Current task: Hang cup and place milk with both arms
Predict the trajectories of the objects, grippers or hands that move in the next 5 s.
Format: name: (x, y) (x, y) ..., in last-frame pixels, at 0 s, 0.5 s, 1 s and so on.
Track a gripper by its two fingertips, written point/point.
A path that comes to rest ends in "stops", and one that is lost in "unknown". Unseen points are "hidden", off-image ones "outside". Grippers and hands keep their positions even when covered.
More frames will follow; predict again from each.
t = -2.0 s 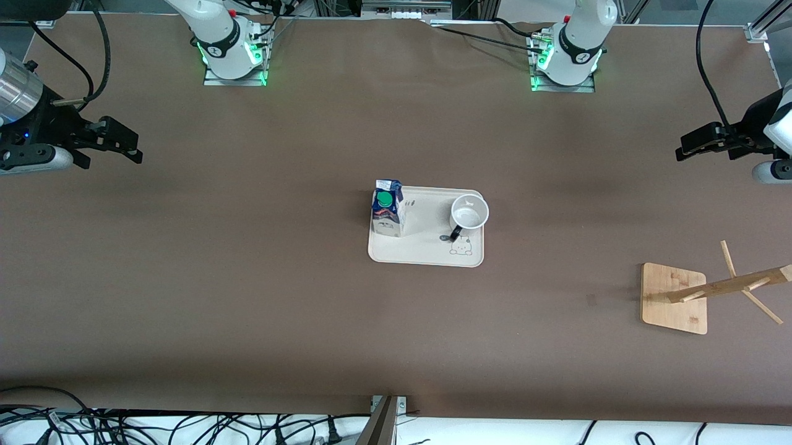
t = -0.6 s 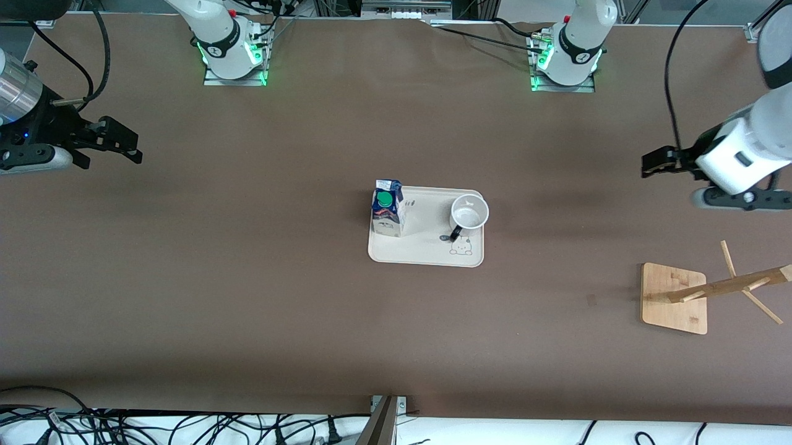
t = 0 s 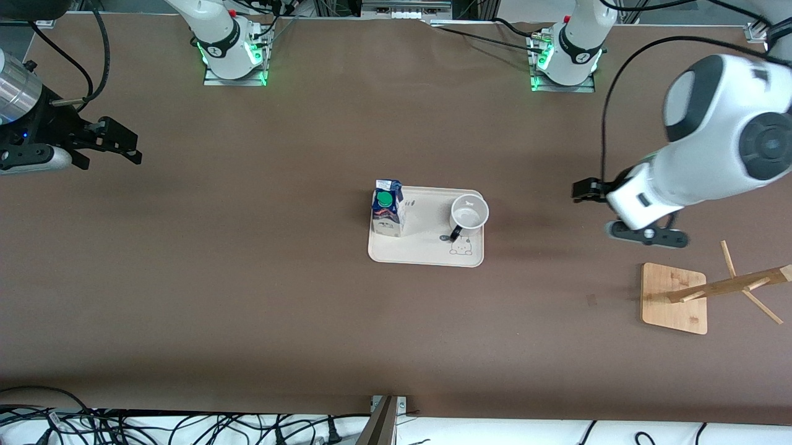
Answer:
white smiley mug with black handle: (469, 214) (469, 214) (469, 214) hidden hidden (469, 214) (469, 214) (469, 214) (469, 211) (470, 200) (500, 188)
robot's left gripper: (578, 198)/(620, 205) (531, 217)/(572, 227) (477, 227)/(514, 235) (458, 227)/(493, 234) (442, 204)/(476, 214) (443, 193)/(475, 204) (441, 194)/(473, 204) (437, 197)/(468, 208) (446, 204)/(457, 208) (448, 199)/(449, 199) (464, 177)/(466, 177)
robot's right gripper: (90, 165)/(138, 161) (89, 170)/(137, 165) (122, 204)/(167, 198) (128, 203)/(172, 197) (142, 206)/(185, 199) (145, 206)/(188, 199) (146, 206)/(188, 199) (146, 206)/(188, 199) (148, 206)/(189, 200) (155, 207)/(192, 201) (175, 208)/(212, 200)

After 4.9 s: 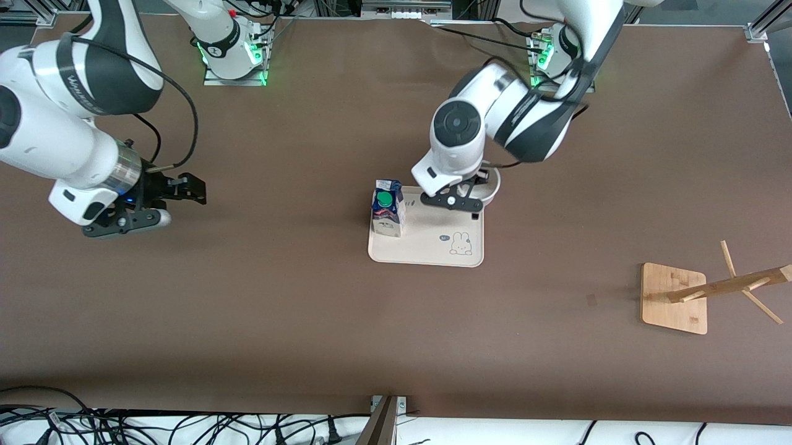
white smiley mug with black handle: (480, 187) (549, 193) (616, 214) (665, 232) (687, 253) (701, 261) (713, 262) (720, 263) (724, 264) (727, 264) (726, 270)
blue and white milk carton: (387, 208) (387, 208) (387, 208) (387, 208) (387, 208) (387, 208) (387, 208) (359, 216) (319, 228) (279, 240) (243, 239)
robot's left gripper: (458, 183)/(459, 183) (519, 185)/(521, 185) (622, 204)/(624, 204) (651, 220)/(654, 220) (667, 249)/(669, 249) (682, 256)/(684, 256) (693, 258)/(695, 258) (705, 257)/(707, 257) (707, 261)/(708, 261) (721, 259)/(723, 259) (702, 235)/(731, 243)
robot's right gripper: (166, 207)/(202, 200) (220, 206)/(257, 200) (321, 192)/(358, 193) (360, 196)/(394, 199) (369, 192)/(400, 194) (371, 193)/(398, 195) (375, 194)/(394, 196) (367, 199)/(384, 200) (330, 212)/(348, 213) (255, 235)/(274, 234) (197, 239)/(216, 237)

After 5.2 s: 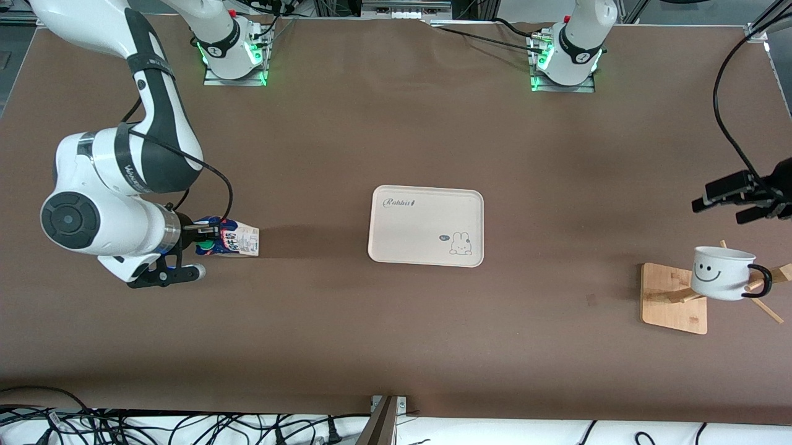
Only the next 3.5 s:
white smiley mug with black handle: (725, 273) (726, 282) (727, 289) (727, 290) (727, 289) (728, 292) (726, 287) (725, 286)
robot's left gripper: (694, 208)/(734, 219) (678, 190)/(723, 199) (704, 166)/(753, 174) (691, 165)/(743, 174) (688, 163)/(741, 172) (683, 161)/(736, 171) (693, 162)/(744, 169) (699, 162)/(750, 168)
robot's right gripper: (197, 237)/(216, 235) (204, 237)/(223, 235) (202, 237)/(226, 235) (187, 237)/(226, 233) (180, 235)/(221, 230) (179, 229)/(220, 224) (120, 188)/(167, 182) (105, 174)/(149, 166)

